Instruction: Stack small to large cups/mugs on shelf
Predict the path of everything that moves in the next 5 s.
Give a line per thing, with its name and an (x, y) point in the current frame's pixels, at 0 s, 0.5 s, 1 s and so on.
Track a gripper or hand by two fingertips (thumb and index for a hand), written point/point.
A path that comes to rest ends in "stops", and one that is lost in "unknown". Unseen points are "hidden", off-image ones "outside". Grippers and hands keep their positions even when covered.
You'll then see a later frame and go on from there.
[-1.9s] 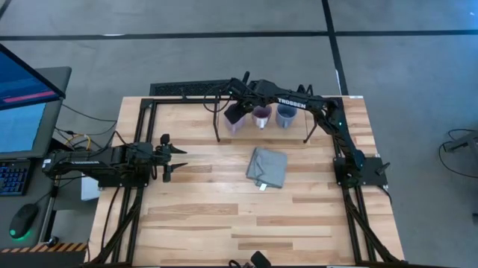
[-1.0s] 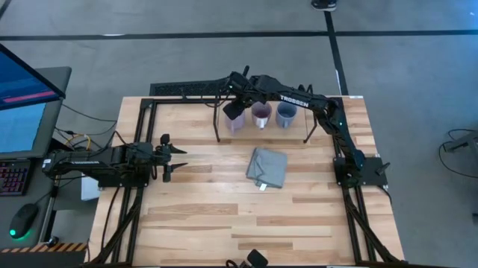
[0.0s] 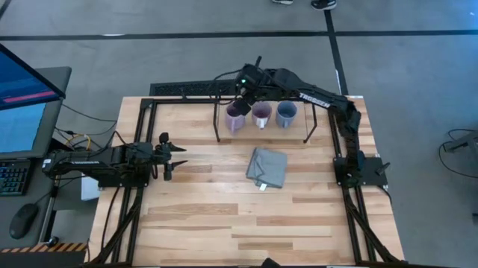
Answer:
robot's left gripper: (187, 151)/(188, 160) (188, 151)/(189, 160) (189, 148)/(190, 158) (187, 140)/(190, 149) (182, 129)/(187, 138) (181, 126)/(186, 135) (181, 126)/(186, 135) (182, 127)/(187, 136) (182, 128)/(187, 136) (181, 126)/(186, 135) (173, 120)/(180, 128)
robot's right gripper: (246, 96)/(250, 92) (261, 91)/(265, 86) (296, 102)/(301, 97) (302, 99)/(306, 93) (307, 95)/(311, 90) (321, 104)/(325, 99) (327, 109)/(331, 106) (319, 110)/(323, 107) (318, 111)/(322, 108) (315, 113)/(319, 111) (313, 115)/(317, 113)

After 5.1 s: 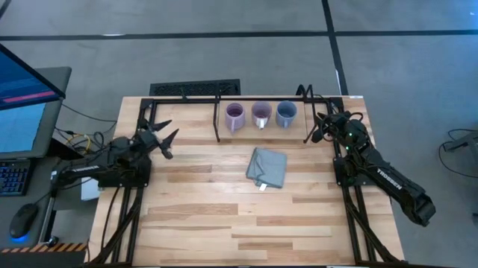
robot's left gripper: (172, 121)/(178, 129) (179, 131)/(183, 140) (179, 131)/(183, 140) (183, 138)/(186, 148) stops

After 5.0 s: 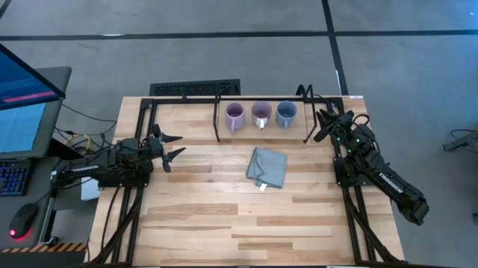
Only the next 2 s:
human hand: outside (1, 239)/(4, 229) (4, 226)/(16, 214) stops

